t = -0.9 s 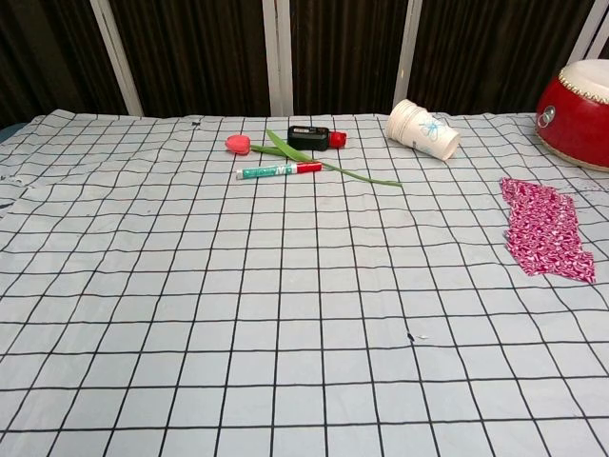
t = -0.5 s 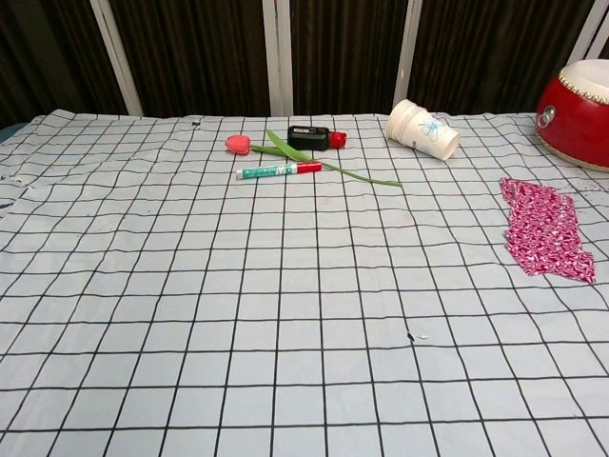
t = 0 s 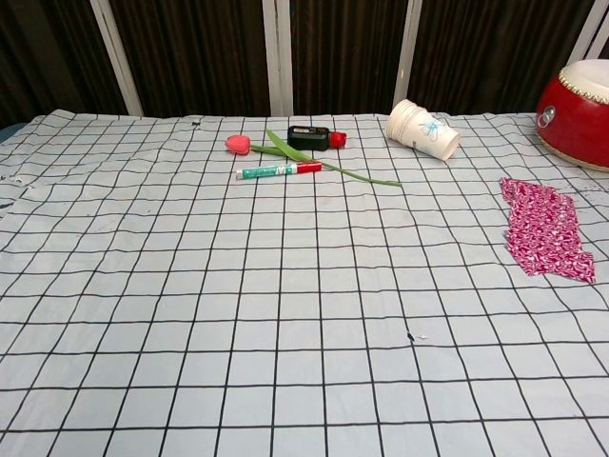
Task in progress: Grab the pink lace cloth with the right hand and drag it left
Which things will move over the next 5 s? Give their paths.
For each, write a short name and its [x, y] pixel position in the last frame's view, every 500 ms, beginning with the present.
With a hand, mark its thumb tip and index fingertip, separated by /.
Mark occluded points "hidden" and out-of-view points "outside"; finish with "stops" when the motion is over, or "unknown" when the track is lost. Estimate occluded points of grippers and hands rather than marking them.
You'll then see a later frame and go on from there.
pink patterned cloth strip: [559, 262] [559, 262] [559, 262] [559, 262] [559, 262] [559, 262] [559, 265] [563, 275] [571, 306] [575, 324] [576, 328]
robot hand with orange fingertip: outside outside outside outside [607, 252]/[602, 224] [607, 273]/[565, 250] [607, 279]/[559, 261] [607, 291]/[560, 273] [607, 326]/[569, 306] [607, 312]/[561, 293] [607, 291]/[548, 271]

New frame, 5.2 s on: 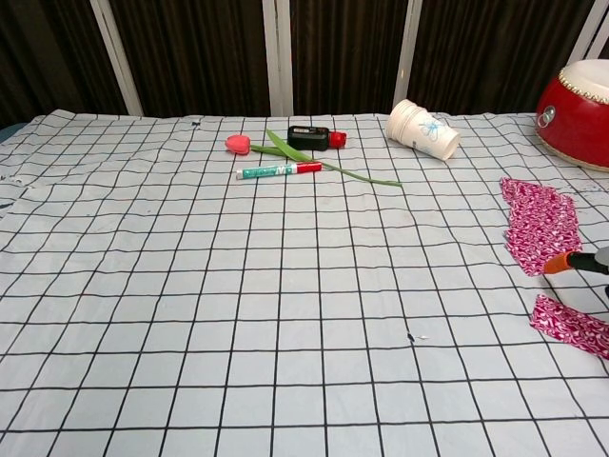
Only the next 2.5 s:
pink patterned cloth strip: [545, 253] [545, 253] [543, 253] [507, 256] [494, 255] [493, 256]
robot hand with orange fingertip: [606, 288]/[545, 268] [590, 275]/[534, 255] [585, 279]/[529, 259] [541, 284]/[490, 266] [500, 278]/[461, 266] [514, 243]/[469, 231]

